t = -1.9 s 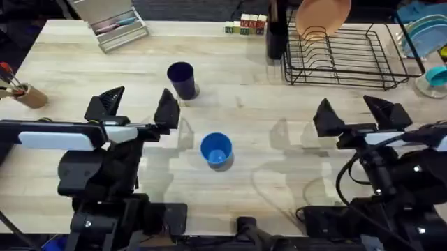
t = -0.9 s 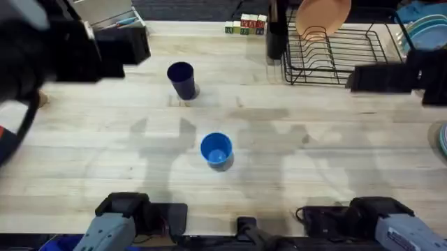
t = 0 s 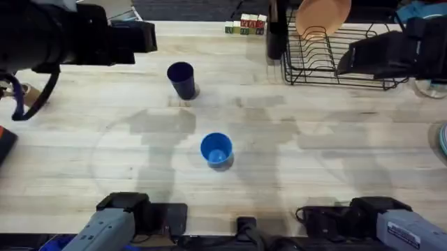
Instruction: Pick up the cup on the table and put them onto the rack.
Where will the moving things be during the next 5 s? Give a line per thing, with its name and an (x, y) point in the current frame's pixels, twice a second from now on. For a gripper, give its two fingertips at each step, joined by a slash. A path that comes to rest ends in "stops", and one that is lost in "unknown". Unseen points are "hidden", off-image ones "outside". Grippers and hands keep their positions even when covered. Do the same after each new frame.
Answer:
blue plastic cup: (217, 150) (217, 150) (217, 150) (217, 150) (217, 150) (218, 150) (240, 126) (281, 59) (317, 21) (315, 35) (305, 49)
robot's left gripper: (86, 36)/(139, 37) (89, 47)/(138, 44) stops
robot's right gripper: (339, 64)/(376, 70) (282, 77)/(317, 67) (221, 136)/(250, 112) (218, 140)/(245, 116) (215, 142)/(240, 119) (225, 144)/(238, 132) (235, 137)/(235, 137) (282, 48)/(282, 48) (345, 16)/(345, 16) (327, 34)/(327, 34) (319, 44)/(319, 44)

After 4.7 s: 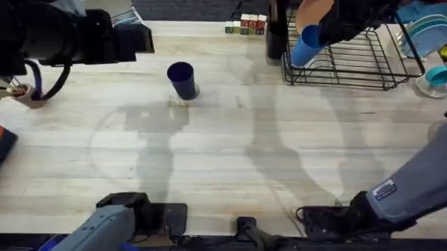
blue plastic cup: (309, 46) (304, 51) (302, 55) stops
robot's right gripper: (322, 40)/(322, 40) (316, 48)/(316, 48) (314, 51)/(314, 51) (311, 52)/(315, 53) (309, 52)/(317, 53) (311, 45)/(320, 47) (321, 29)/(335, 30) (319, 2)/(359, 0) (349, 12)/(397, 6) (282, 23)/(321, 6) (222, 55)/(252, 37)

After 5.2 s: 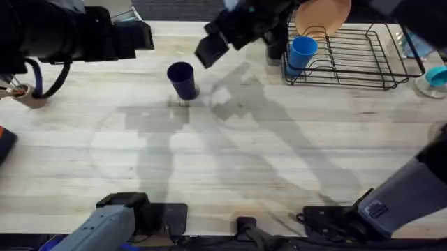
dark purple plastic cup: (182, 80) (182, 80) (182, 80) (188, 75) (206, 62) (268, 21) (316, 12) (339, 10) (325, 20) (312, 29) (305, 40)
robot's right gripper: (206, 59)/(235, 41) (184, 56)/(215, 46) (181, 61)/(210, 53) (195, 68)/(198, 68) (210, 46)/(210, 46) (280, 9)/(281, 9) outside outside (331, 5)/(331, 5) (322, 17)/(322, 17) (318, 28)/(318, 28)

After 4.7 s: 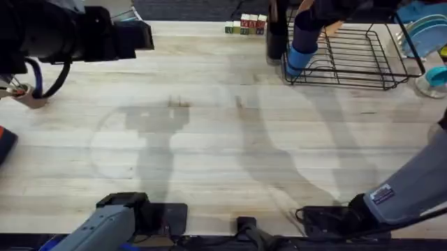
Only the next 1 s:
dark purple plastic cup: (307, 33) (304, 45) (302, 49)

